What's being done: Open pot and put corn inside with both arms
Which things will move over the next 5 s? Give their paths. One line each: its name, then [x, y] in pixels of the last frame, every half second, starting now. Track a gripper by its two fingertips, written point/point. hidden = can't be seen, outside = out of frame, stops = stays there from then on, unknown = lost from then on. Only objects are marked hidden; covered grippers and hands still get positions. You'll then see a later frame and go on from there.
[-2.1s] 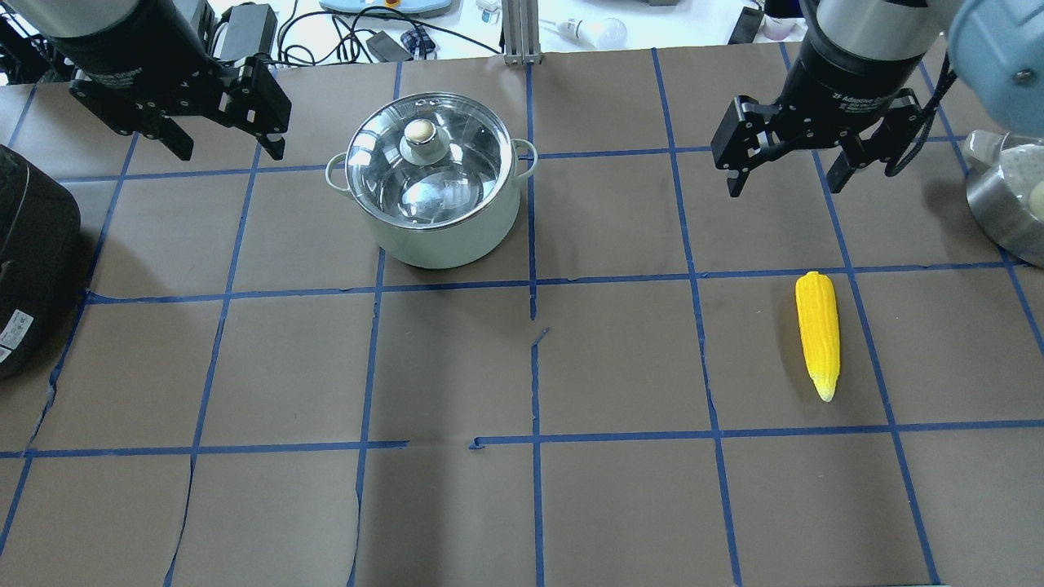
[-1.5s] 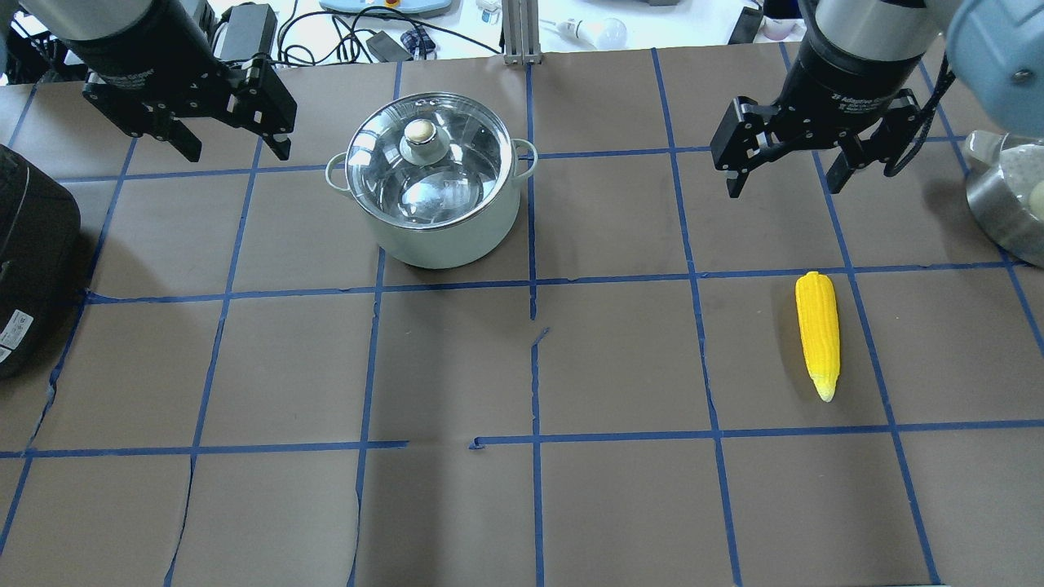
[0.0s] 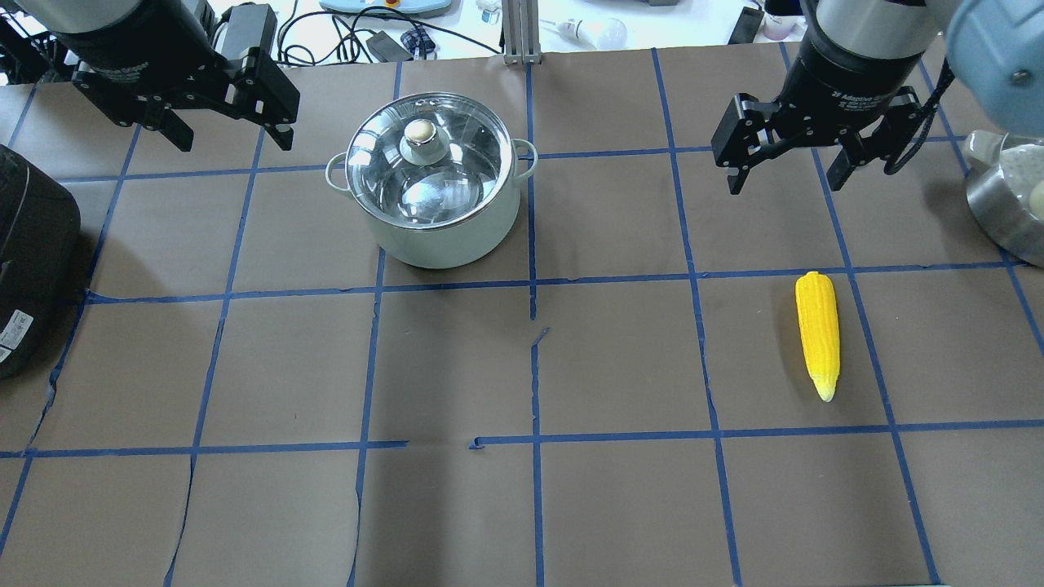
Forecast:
glass pot lid: [429, 160] [429, 160] [429, 160] [429, 160] [429, 160] [429, 160] [429, 160] [429, 160] [428, 160] [385, 153] [338, 146]
yellow corn cob: [817, 334] [817, 334] [817, 334] [817, 334] [817, 334] [817, 334] [817, 335] [812, 338] [809, 293] [770, 244] [726, 195]
robot's left gripper: [197, 145]/[288, 142] [244, 134]/[328, 125] [333, 110]/[406, 103] [389, 124]/[454, 118] [400, 134]/[459, 130] [398, 137]/[457, 135] [401, 138]/[457, 136] [393, 139]/[440, 139] [401, 140]/[440, 139] [406, 133]/[440, 131] [364, 119]/[400, 118]
robot's right gripper: [736, 187]/[827, 185] [769, 188]/[861, 186] [819, 190]/[905, 195] [797, 230]/[869, 238] [785, 281]/[851, 289] [780, 305]/[845, 313] [781, 315]/[844, 324] [787, 318]/[829, 325] [790, 273]/[819, 279] [779, 207]/[808, 211] [720, 169]/[744, 172]

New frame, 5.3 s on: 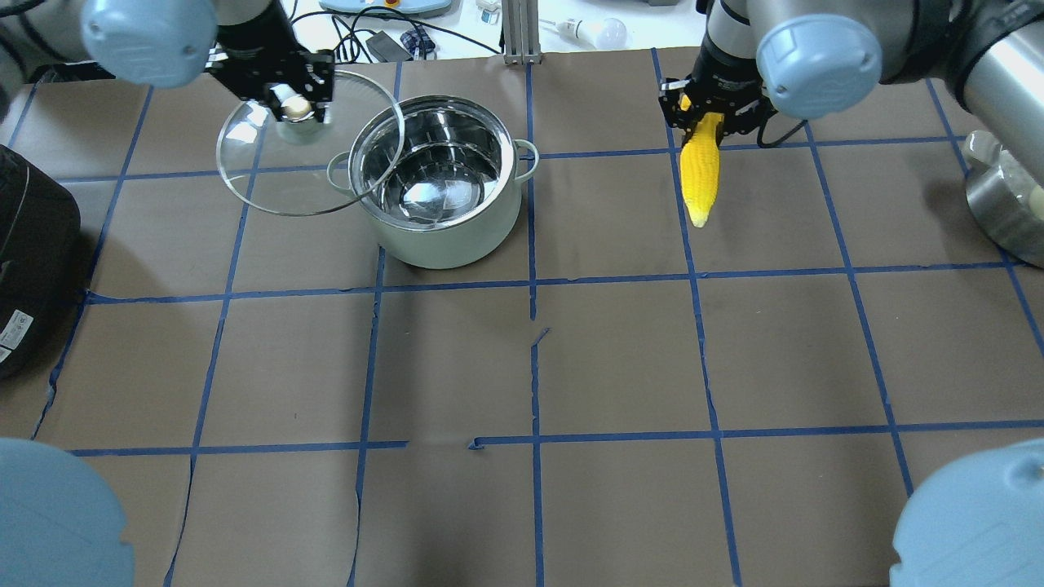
glass pot lid: [310, 142] [276, 182] [242, 223] [208, 263] [214, 273] [223, 280] stops
yellow corn cob: [700, 165] [617, 157] [534, 149] [451, 141] [437, 164] [432, 176] stops
robot's left gripper: [264, 118]/[300, 118] [138, 164]/[172, 167] [164, 229]/[194, 232] [182, 245]/[210, 248] [192, 256]/[220, 259] [190, 258]/[223, 260] [168, 226]/[221, 229] [170, 155]/[236, 153] [134, 138]/[212, 134] [164, 132]/[244, 126] [249, 142]/[335, 139]
robot's right gripper: [676, 138]/[701, 141] [562, 106]/[587, 108] [472, 106]/[496, 108] [434, 117]/[459, 119] [418, 121]/[467, 120] [440, 121]/[505, 117] [609, 116]/[683, 111] [726, 172]/[810, 160] [758, 206]/[850, 191] [738, 204]/[829, 196] [734, 208]/[825, 204]

